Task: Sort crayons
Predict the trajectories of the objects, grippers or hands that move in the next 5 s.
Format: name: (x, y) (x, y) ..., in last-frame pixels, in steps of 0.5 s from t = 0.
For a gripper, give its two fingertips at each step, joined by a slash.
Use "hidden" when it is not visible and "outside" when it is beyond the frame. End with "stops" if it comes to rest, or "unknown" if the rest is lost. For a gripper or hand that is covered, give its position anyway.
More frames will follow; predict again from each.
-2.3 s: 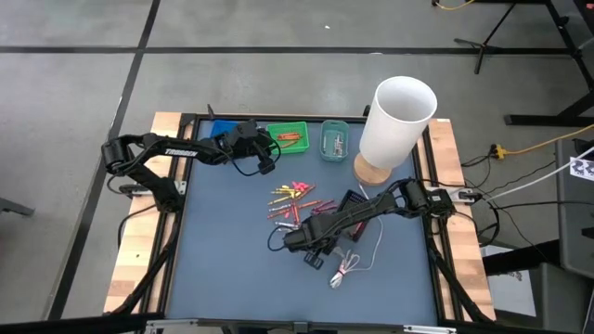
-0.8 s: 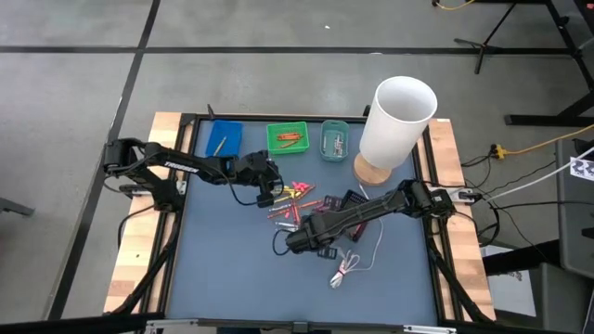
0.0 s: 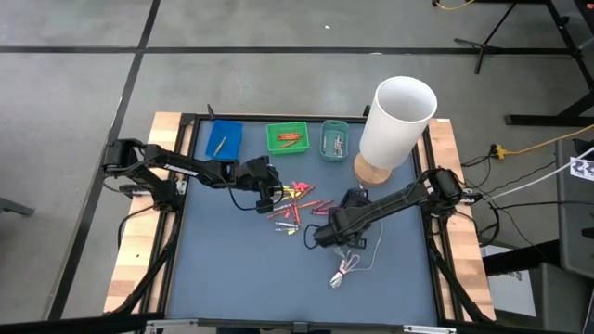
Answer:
yellow crayon: (279, 199) (279, 199) (279, 199) (279, 199) (279, 199) (279, 199) (279, 199) (280, 199) (280, 199) (272, 185) (262, 162)
robot's left gripper: (283, 184)/(283, 189) (279, 188)/(279, 192) (278, 198)/(278, 203) (272, 201)/(272, 205) (276, 196)/(276, 201) (277, 196)/(277, 200) (278, 198)/(279, 203) (277, 200)/(278, 203) (277, 200)/(277, 200) (273, 194)/(273, 194) (249, 153)/(250, 153)
robot's right gripper: (361, 214)/(361, 213) (357, 214)/(357, 213) (357, 216)/(357, 212) (356, 218)/(357, 208) (354, 219)/(355, 209) (355, 219)/(355, 209) (355, 219)/(355, 209) (354, 217)/(354, 206) (335, 211)/(335, 200) (310, 212)/(309, 202) (288, 207)/(289, 196)

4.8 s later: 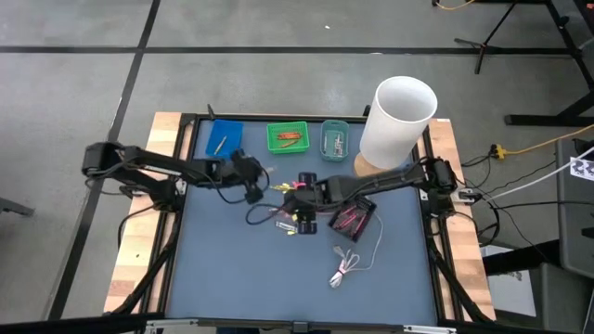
yellow crayon: (265, 171) (256, 148) (256, 136) (257, 134) (245, 126) hidden hidden hidden hidden hidden hidden
robot's left gripper: (263, 174)/(263, 174) (240, 142)/(240, 142) (256, 139)/(257, 140) (259, 140)/(259, 140) (228, 138)/(228, 138) (225, 138)/(228, 140) stops
robot's right gripper: (296, 210)/(296, 199) (281, 206)/(282, 195) (281, 206)/(281, 195) (281, 206)/(282, 195) (281, 206)/(282, 195) (280, 207)/(280, 196) (277, 209)/(277, 199) (277, 208)/(278, 198) (277, 211)/(277, 201) (277, 210)/(276, 201) (277, 206)/(277, 205)

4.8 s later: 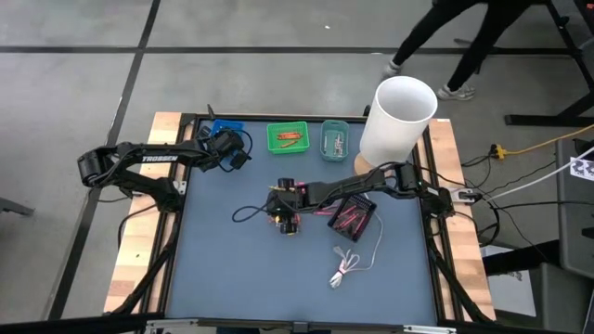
robot's left gripper: (227, 139)/(231, 142) (227, 139)/(231, 142) (228, 139)/(231, 142) (228, 139)/(231, 142) (228, 139)/(231, 142) (234, 142)/(238, 145) (247, 149)/(250, 152) (262, 174)/(264, 178) (267, 181)/(268, 185) (274, 185)/(274, 190) (274, 188)/(275, 192)
robot's right gripper: (277, 207)/(277, 204) (278, 203)/(278, 202) (288, 163)/(289, 163) (313, 145)/(314, 144) (325, 134)/(326, 133) (327, 133)/(329, 132) (327, 133)/(329, 132) (326, 134)/(330, 132) (324, 135)/(333, 131) stops

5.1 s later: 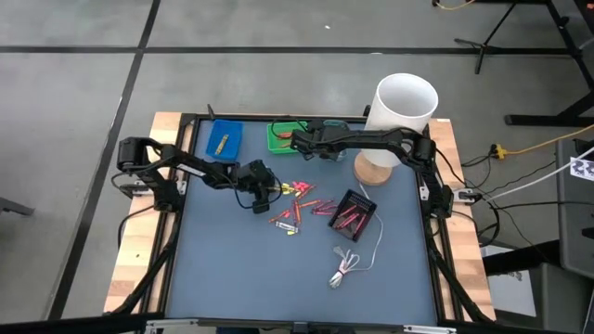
pale yellow crayon: (278, 188) (277, 189) (275, 189) (265, 165) (258, 145) hidden hidden hidden hidden hidden hidden
robot's left gripper: (274, 189)/(275, 193) (274, 191)/(274, 192) (274, 192)/(274, 193) (273, 191)/(273, 191) (247, 141)/(247, 141) (219, 132)/(219, 132) (221, 134)/(224, 136) stops
robot's right gripper: (322, 139)/(331, 135) (318, 143)/(326, 138) (310, 164)/(318, 157) (314, 200)/(317, 190) (309, 209)/(311, 198) (304, 205)/(306, 194) (306, 195)/(306, 184) (311, 187)/(311, 177) (313, 191)/(313, 181) (315, 196)/(314, 186) (316, 197)/(315, 190)

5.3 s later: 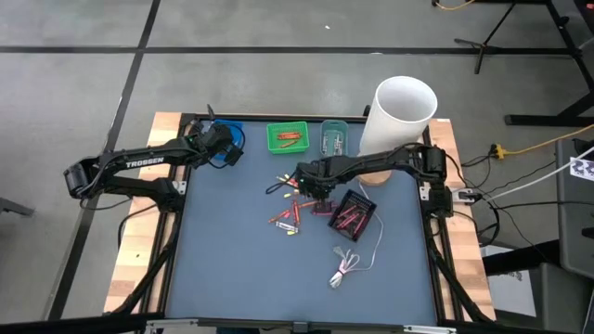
robot's left gripper: (222, 136)/(225, 138) (222, 136)/(226, 138) (223, 137)/(226, 139) (231, 143)/(234, 146) (255, 165)/(256, 168) (259, 202)/(259, 206) (268, 220)/(267, 225) (270, 214)/(270, 222) (271, 215)/(271, 223) stops
robot's right gripper: (315, 194)/(315, 192) (312, 190)/(312, 190) (298, 160)/(298, 159) (298, 142)/(299, 139) stops

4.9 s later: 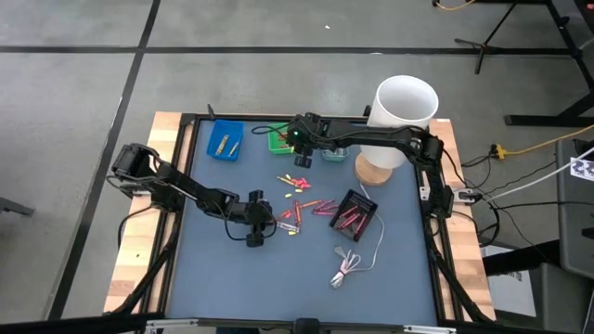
orange crayon: (280, 216) (282, 219) (280, 211) (280, 177) (281, 143) (281, 131) (285, 136) stops
robot's left gripper: (272, 219)/(272, 223) (272, 220)/(272, 220) (270, 212)/(271, 212) (275, 179)/(275, 179) (275, 144)/(275, 144) (275, 135)/(275, 135) (276, 136)/(277, 138) stops
robot's right gripper: (298, 144)/(300, 137) (297, 161)/(298, 153) (314, 192)/(314, 183) (314, 208)/(315, 199) (302, 209)/(303, 200) (296, 213)/(297, 204) (290, 225)/(290, 217) (290, 230)/(290, 221) (291, 229)/(292, 221) stops

